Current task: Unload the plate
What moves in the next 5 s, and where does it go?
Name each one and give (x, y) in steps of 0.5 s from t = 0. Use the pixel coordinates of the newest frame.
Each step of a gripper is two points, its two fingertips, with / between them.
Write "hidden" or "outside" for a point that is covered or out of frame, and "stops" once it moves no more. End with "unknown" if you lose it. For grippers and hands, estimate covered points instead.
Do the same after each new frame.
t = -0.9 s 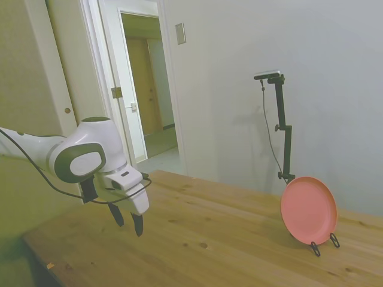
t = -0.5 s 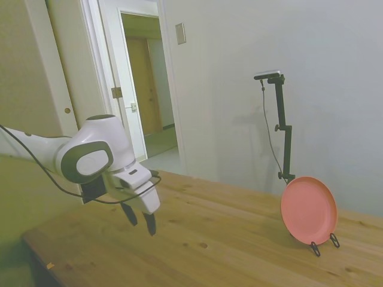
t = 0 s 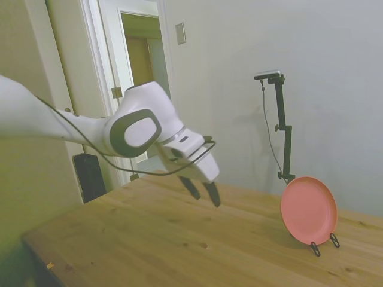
pink plate: (309, 210) (309, 210) (309, 210) (309, 210) (309, 210) (309, 210) (309, 210) (311, 212) (315, 211) (300, 200) (271, 183)
black wire plate stand: (315, 223) (315, 223) (315, 223) (315, 223) (315, 223) (315, 223) (315, 223) (317, 224) (320, 227) stops
gripper: (218, 204)/(200, 197) (267, 186)/(246, 182) (298, 184)/(273, 175) (310, 196)/(282, 183) (299, 192)/(273, 181) (298, 199)/(272, 188) (299, 201)/(276, 191) (293, 200)/(283, 196) (289, 198)/(289, 198) (290, 180)/(290, 180) (256, 158)/(256, 158)

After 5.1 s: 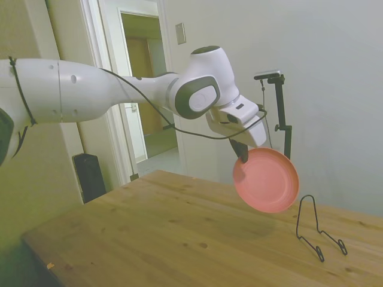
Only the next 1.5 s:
pink plate: (266, 180) (257, 194) (249, 207) (242, 218)
gripper: (248, 159)/(248, 159) (224, 194)/(224, 194) (229, 199)/(229, 199) (231, 198)/(229, 197)

